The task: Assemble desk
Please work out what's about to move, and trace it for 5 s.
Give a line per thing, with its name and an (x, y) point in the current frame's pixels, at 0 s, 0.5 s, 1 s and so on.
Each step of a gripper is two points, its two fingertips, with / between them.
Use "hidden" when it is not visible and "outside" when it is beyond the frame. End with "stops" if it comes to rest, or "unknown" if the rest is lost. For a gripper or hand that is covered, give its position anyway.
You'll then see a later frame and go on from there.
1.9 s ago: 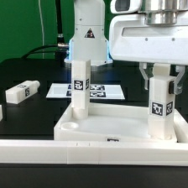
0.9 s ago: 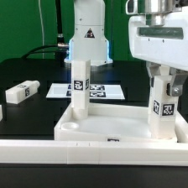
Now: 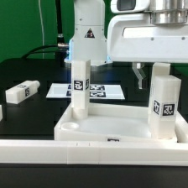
white square tabletop: (118, 125) (118, 125) (116, 125) (114, 124) (110, 120) stops
white tagged table leg: (165, 108) (165, 108) (162, 108) (159, 108) (148, 107) (146, 106) stops
white tagged table leg: (81, 85) (81, 85) (81, 85) (82, 84) (87, 80) stops
gripper: (148, 88)/outside (144, 89)/(184, 89) (154, 90)/(173, 90) (152, 89)/(170, 90) (142, 89)/(159, 91) (132, 80)/(167, 86) (104, 42)/(140, 41) (100, 44)/(135, 43) (64, 47)/(96, 46) (43, 53)/(74, 53) (13, 74)/(41, 78)

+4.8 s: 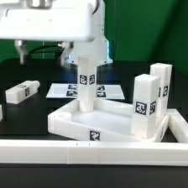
white tagged table leg: (22, 92) (22, 92) (22, 92) (22, 92) (22, 92) (22, 92) (22, 92) (22, 92) (23, 92) (23, 92) (24, 88)
gripper: (31, 62)/(61, 64) (10, 77)/(38, 81) outside/(24, 81) (5, 81)/(31, 82) (3, 86)/(27, 87) outside/(22, 90) outside/(21, 90) (4, 88)/(26, 90) (4, 93)/(26, 96) (11, 94)/(21, 95) (15, 85)/(25, 86)

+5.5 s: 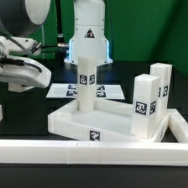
white tagged table leg: (25, 83) (30, 78) (28, 83) (39, 71) (42, 74) (55, 74) (59, 78) (61, 80) (62, 84) (62, 86) (61, 87)
gripper: (14, 82)/(25, 84) (18, 75)/(29, 77) (18, 75)/(30, 76) (29, 57)/(44, 58) (31, 56)/(46, 58) (43, 53)/(58, 54) (52, 58)/(67, 60) (54, 60)/(69, 62) (54, 64)/(69, 66) (56, 70)/(71, 72) (56, 71)/(71, 73)

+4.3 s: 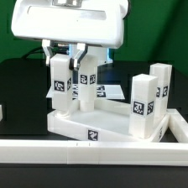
white tagged table leg: (88, 80) (86, 80) (83, 80) (83, 80) (83, 80) (83, 80) (83, 80) (83, 80) (84, 80) (85, 79) (88, 79)
white tagged table leg: (159, 91) (157, 90) (155, 89) (155, 89) (155, 89) (155, 89) (155, 89) (155, 89) (155, 89) (156, 90) (158, 91)
gripper: (54, 67)/(70, 69) (56, 71)/(71, 73) (49, 70)/(78, 74) (40, 58)/(75, 62) (41, 62)/(75, 66) (44, 67)/(77, 69) (45, 67)/(78, 70) (53, 68)/(69, 69) (54, 68)/(69, 70) (57, 68)/(66, 71) (62, 67)/(65, 72)

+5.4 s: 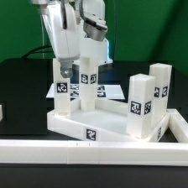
white square tabletop: (108, 120) (108, 120) (108, 120) (108, 120) (106, 120) (103, 120) (103, 120) stops
white tagged table leg: (141, 106) (141, 106) (141, 106) (141, 106) (139, 106) (136, 106) (135, 106) (134, 106) stops
white tagged table leg: (89, 79) (89, 79) (89, 79) (89, 79) (87, 79) (85, 79) stops
white tagged table leg: (159, 91) (159, 91) (159, 91) (159, 91) (157, 91) (154, 91) stops
white tagged table leg: (62, 87) (61, 87) (61, 87) (61, 87) (60, 87) (58, 87) (57, 87) stops
gripper: (63, 67)/(65, 74) (56, 67)/(72, 75) (47, 68)/(75, 74) (41, 70)/(76, 71) (44, 71)/(72, 71) (51, 71)/(66, 71) (51, 70)/(65, 72) (50, 71)/(57, 73) (54, 71)/(56, 74) (49, 70)/(60, 76) (42, 71)/(67, 75)

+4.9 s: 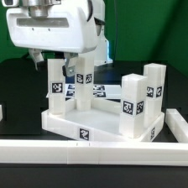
white square tabletop: (102, 119) (102, 119) (102, 119) (102, 119) (102, 119) (102, 119) (102, 119) (104, 119) (105, 119) stops
white tagged table leg: (133, 106) (133, 106) (133, 106) (133, 106) (132, 106) (133, 105) (136, 105) (138, 105) (139, 105) stops
white tagged table leg: (57, 87) (57, 87) (57, 87) (57, 87) (57, 87) (57, 88) (57, 88) (58, 89) (59, 89) stops
gripper: (43, 71)/(66, 75) (38, 72)/(71, 75) (41, 74)/(74, 74) (49, 75)/(65, 75) (49, 74)/(64, 75) (47, 75)/(59, 76) (49, 75)/(55, 78) (51, 75)/(53, 78) (54, 75)/(53, 79) (57, 73)/(69, 81) (51, 75)/(73, 81)

